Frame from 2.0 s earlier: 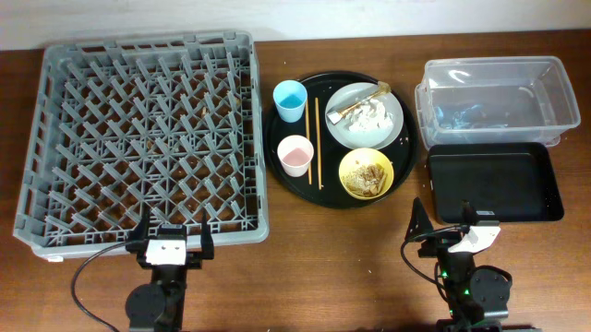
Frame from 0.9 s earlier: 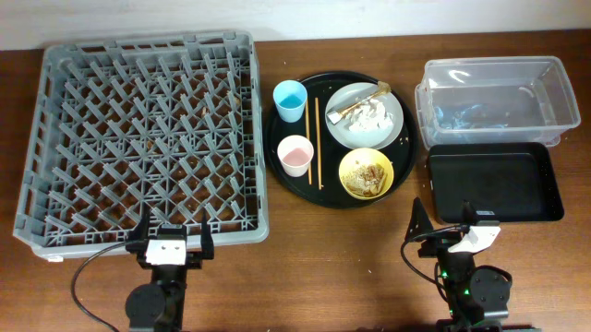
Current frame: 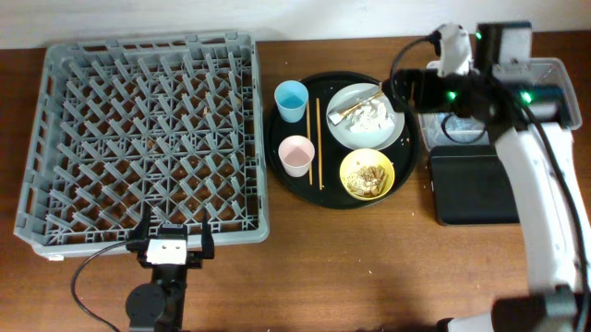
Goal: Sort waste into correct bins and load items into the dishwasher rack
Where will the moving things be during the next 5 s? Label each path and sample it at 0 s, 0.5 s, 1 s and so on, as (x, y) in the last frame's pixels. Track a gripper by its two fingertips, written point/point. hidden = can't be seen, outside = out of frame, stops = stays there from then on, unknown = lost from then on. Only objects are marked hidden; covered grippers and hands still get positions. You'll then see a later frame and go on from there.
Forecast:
crumpled white napkin: (369, 116) (371, 116) (399, 113) (456, 107) (459, 110) (459, 111) (459, 113) hidden (459, 113) hidden (459, 113)
gold wrapper: (358, 102) (358, 102) (359, 102) (359, 104) (359, 113) (432, 101) (462, 95) hidden (449, 99) hidden (449, 99)
yellow bowl: (367, 173) (367, 173) (367, 173) (367, 173) (367, 173) (367, 173) (367, 173) (367, 173) (377, 169) (428, 151) (462, 157)
food scraps: (366, 179) (366, 179) (366, 179) (366, 179) (366, 179) (366, 179) (366, 179) (366, 179) (377, 174) (427, 160) (455, 183)
robot's right gripper: (382, 87)/(424, 86) (356, 120)/(389, 111) (388, 104)/(388, 104) (446, 80)/(486, 93) (353, 95)/(375, 106) (389, 89)/(389, 89) (458, 77)/(490, 90) (338, 164)/(365, 159) (340, 191)/(341, 190) (420, 147)/(421, 147) (459, 153)/(459, 153)

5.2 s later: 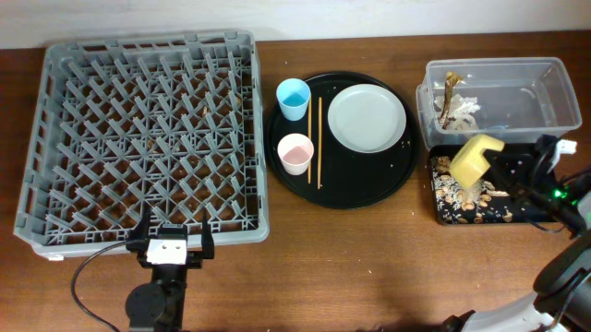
yellow bowl: (476, 160) (475, 162) (429, 157) (368, 172) stops
pink cup: (295, 154) (295, 154) (295, 154) (295, 154) (296, 154) (303, 148) (314, 137) (309, 132) (300, 130) (282, 136) (252, 132)
robot's left gripper: (150, 210)/(202, 211) (150, 210)/(202, 211) (150, 210)/(202, 211) (150, 210)/(202, 211) (150, 210)/(202, 211) (150, 210)/(202, 211) (150, 210)/(202, 211) (172, 200)/(220, 208) (265, 153)/(268, 123) (268, 154)/(270, 131) (250, 128)/(252, 118)
robot's right gripper: (483, 152)/(483, 152) (486, 153)/(486, 153) (409, 149)/(409, 149) (347, 180)/(349, 180) (316, 138)/(334, 139) (312, 155)/(312, 155) (337, 137)/(337, 137) (325, 134)/(326, 134) (333, 114)/(333, 114) (284, 137)/(285, 137) (315, 114)/(320, 122)

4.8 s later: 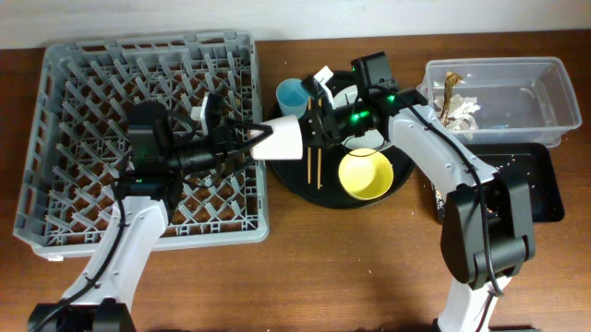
pink cup: (277, 138) (226, 134) (223, 171) (233, 180) (240, 185) stops
blue cup: (293, 99) (293, 99) (293, 99) (293, 99) (293, 99) (293, 99) (293, 99) (310, 99) (331, 99) (375, 113) (329, 109)
robot's left gripper: (267, 147)/(269, 133) (194, 147)/(218, 136) (204, 169)/(231, 166) (218, 169)/(244, 168) (221, 118)/(263, 118) (277, 77)/(303, 83) (263, 86)/(290, 89) (217, 86)/(246, 82) (216, 96)/(245, 92) (306, 109)/(312, 97) (310, 108)/(311, 92)
robot's right gripper: (283, 138)/(284, 140) (325, 119)/(345, 129) (326, 120)/(347, 130) (326, 121)/(347, 131) (353, 113)/(371, 125) (396, 124)/(435, 130) (363, 84)/(400, 89) (304, 91)/(321, 98) (342, 108)/(342, 108) (382, 111)/(383, 111) (339, 103)/(339, 103)

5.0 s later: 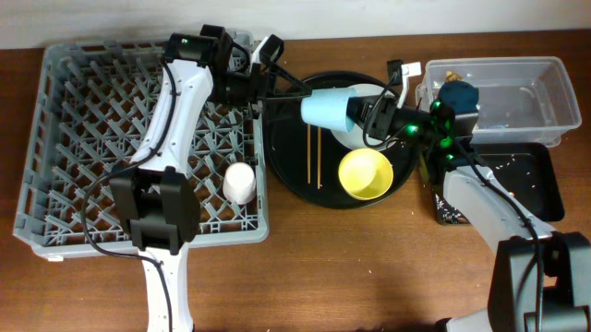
yellow bowl: (366, 174) (366, 174) (366, 174) (366, 174) (366, 174) (366, 174) (364, 169) (320, 118) (207, 35) (207, 53) (222, 66)
blue cup: (329, 109) (324, 114) (291, 123) (259, 132) (233, 139) stops
robot's left gripper: (310, 108)/(311, 92) (323, 122)/(328, 105) (306, 116)/(311, 105) (207, 112)/(235, 110) (217, 140)/(244, 139) (250, 112)/(297, 112) (330, 161)/(350, 166) (297, 90)/(297, 90) (195, 49)/(195, 49) (187, 52)/(187, 52) (204, 64)/(206, 63)
robot's right gripper: (339, 103)/(339, 103) (333, 112)/(333, 112) (329, 114)/(334, 110) (338, 117)/(347, 116) (338, 117)/(348, 115) (416, 126)/(447, 140) (450, 150)/(483, 181) (447, 149)/(480, 180) stops

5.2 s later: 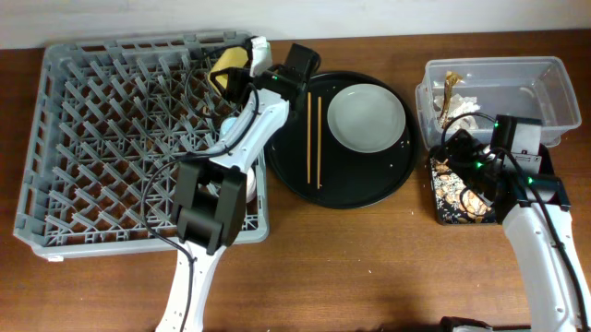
yellow bowl: (228, 72) (229, 78) (230, 85) (231, 91) stops
grey plate: (367, 118) (369, 118) (371, 118) (373, 118) (366, 129) hidden (177, 37) (185, 55) (187, 69) stops
robot's left gripper: (212, 75)/(229, 77) (264, 79)/(302, 87) (331, 135)/(357, 135) (343, 139)/(349, 138) (313, 89)/(313, 89) (138, 13)/(138, 13) (143, 35)/(143, 35) (165, 52)/(190, 62) (260, 76)/(294, 93) (297, 127)/(322, 133) (297, 129)/(313, 133)

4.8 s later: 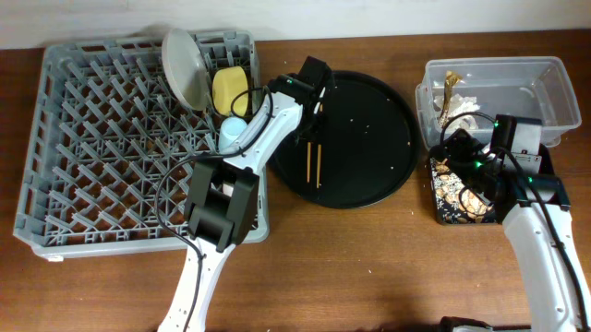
wooden chopstick: (309, 137) (300, 136) (229, 116) (209, 154) (198, 177) stops
wooden chopstick: (319, 142) (320, 142) (319, 144) (321, 143) (323, 143) (323, 143) (315, 130) (273, 124) (195, 157) (212, 179) (212, 179)
robot's left gripper: (297, 131)/(318, 135) (303, 131)/(303, 131) (241, 90)/(241, 90) (179, 160)/(208, 158) (259, 103)/(286, 106) (313, 150)/(328, 153) (322, 161)/(322, 161) (237, 114)/(237, 114) (201, 180)/(201, 180) (200, 186)/(200, 186) (89, 198)/(155, 180)

